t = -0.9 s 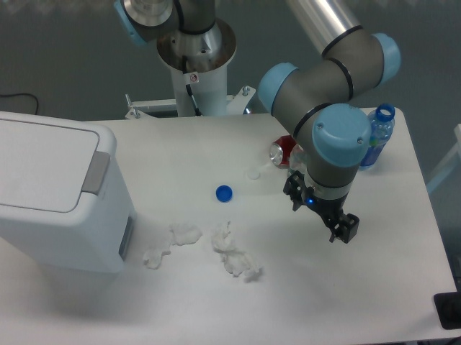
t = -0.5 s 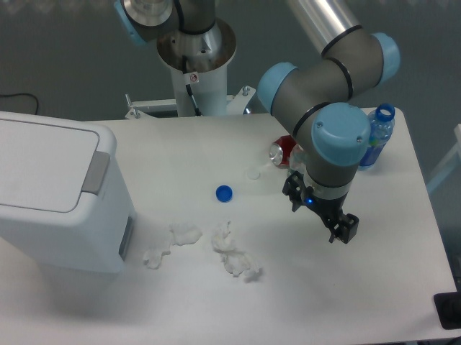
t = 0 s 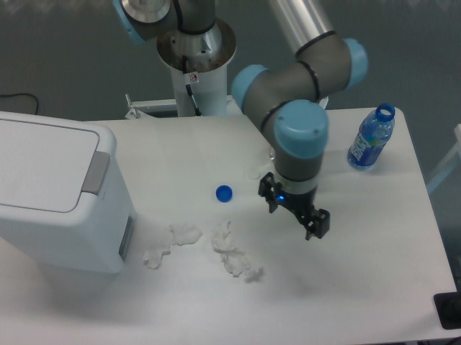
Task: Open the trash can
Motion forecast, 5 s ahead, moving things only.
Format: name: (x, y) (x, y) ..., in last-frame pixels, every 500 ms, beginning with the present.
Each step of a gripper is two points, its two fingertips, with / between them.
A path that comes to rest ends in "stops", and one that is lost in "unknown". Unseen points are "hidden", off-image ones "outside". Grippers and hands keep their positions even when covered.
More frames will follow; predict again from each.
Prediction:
gripper: (306, 235)/(273, 210) (291, 231)/(254, 211) (226, 219)/(217, 215) (188, 207)/(188, 207) (139, 194)/(139, 194) (108, 174)/(108, 174) (95, 172)/(95, 172) stops

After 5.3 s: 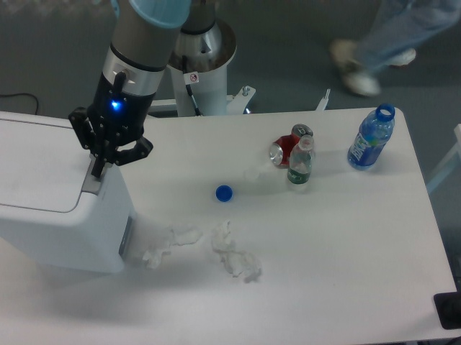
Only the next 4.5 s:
white trash can lid: (42, 165) (42, 165) (42, 165) (42, 165) (42, 165) (30, 145) hidden hidden hidden hidden
gripper: (98, 173)/(98, 173) (99, 173)/(99, 173) (98, 174)/(98, 174) (98, 176)/(98, 176) (100, 177)/(100, 177) (100, 178)/(100, 178) (101, 177)/(101, 177) (128, 185)/(103, 174) (214, 190)/(161, 174) (260, 209)/(216, 190)

